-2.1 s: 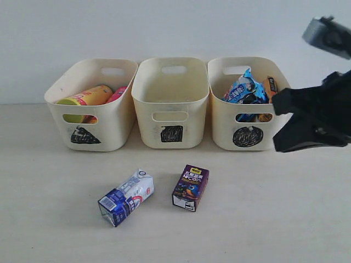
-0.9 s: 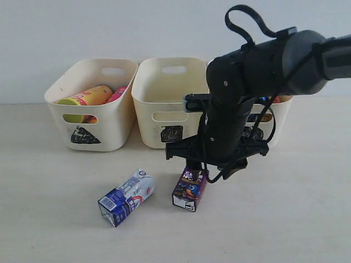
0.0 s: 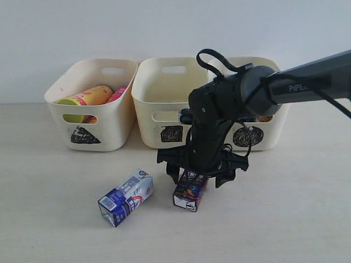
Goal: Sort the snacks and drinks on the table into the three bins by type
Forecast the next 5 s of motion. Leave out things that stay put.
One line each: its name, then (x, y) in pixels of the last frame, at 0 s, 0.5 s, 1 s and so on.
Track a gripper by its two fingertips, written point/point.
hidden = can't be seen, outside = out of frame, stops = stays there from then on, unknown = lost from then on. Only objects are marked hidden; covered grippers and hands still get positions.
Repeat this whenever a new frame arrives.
purple juice box: (191, 188) (200, 190) (178, 96) (170, 77) (166, 102) (163, 117) stops
robot's right gripper: (180, 182)/(216, 185) (189, 185)/(212, 185) (164, 88)/(188, 90) (158, 68)/(178, 67) (152, 67)/(183, 64) (196, 93)/(196, 93) (141, 128)/(142, 128) (122, 132)/(123, 132) (87, 158)/(129, 155) (108, 174)/(149, 182) (112, 192)/(150, 201)

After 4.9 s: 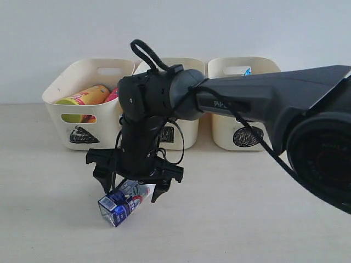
blue and white milk carton: (127, 198) (137, 205) (145, 140) (154, 75) (163, 74) (171, 89) (180, 103) (180, 110) stops
robot's right gripper: (112, 191)/(152, 200) (127, 205)/(152, 202) (118, 174)/(143, 167) (132, 62)/(157, 58) (169, 49)/(191, 47) (171, 72)/(191, 69) (165, 69)/(199, 65) (202, 83)/(204, 83) (217, 96)/(217, 96) (287, 112)/(287, 112) outside

